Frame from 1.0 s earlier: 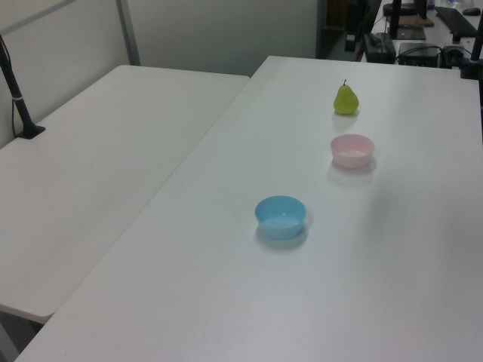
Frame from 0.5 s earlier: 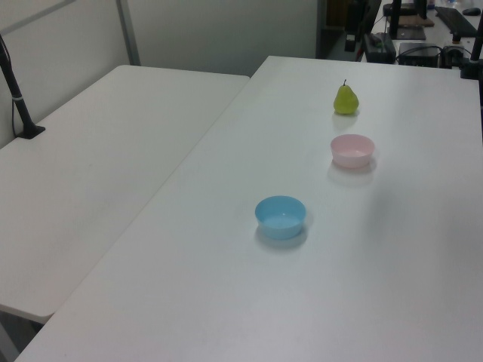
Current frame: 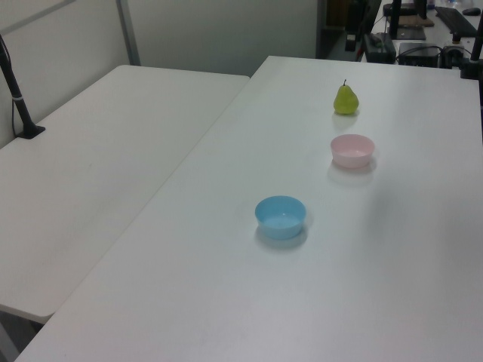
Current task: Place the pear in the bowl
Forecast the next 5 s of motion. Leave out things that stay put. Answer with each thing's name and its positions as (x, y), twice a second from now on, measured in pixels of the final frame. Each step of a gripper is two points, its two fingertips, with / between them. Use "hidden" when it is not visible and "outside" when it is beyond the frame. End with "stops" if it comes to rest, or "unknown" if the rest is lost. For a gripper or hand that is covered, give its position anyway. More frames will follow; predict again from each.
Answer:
green pear: (346, 101) (346, 101) (346, 101) (346, 101) (346, 101) (346, 101) (347, 101) (348, 93) (349, 73) (348, 59) (348, 75)
gripper: (355, 42)/(350, 52) (360, 31)/(359, 44) (367, 29)/(368, 42) (352, 52)/(352, 66) (347, 75)/(348, 90) (343, 90)/(343, 103) (345, 94)/(345, 102) (346, 89)/(346, 98) (347, 60)/(347, 67) (344, 47)/(343, 54) (349, 60)/(349, 67)

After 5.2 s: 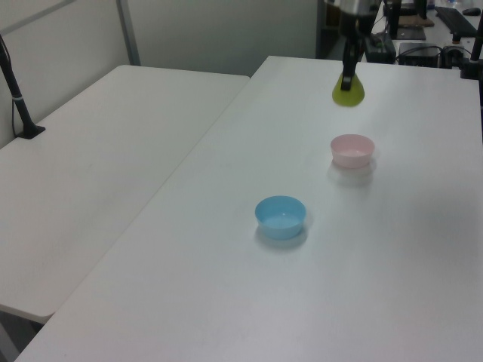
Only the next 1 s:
green pear: (348, 90) (347, 127) (348, 142)
gripper: (345, 82)/(345, 90) (345, 121)/(345, 130) (344, 135)/(344, 144)

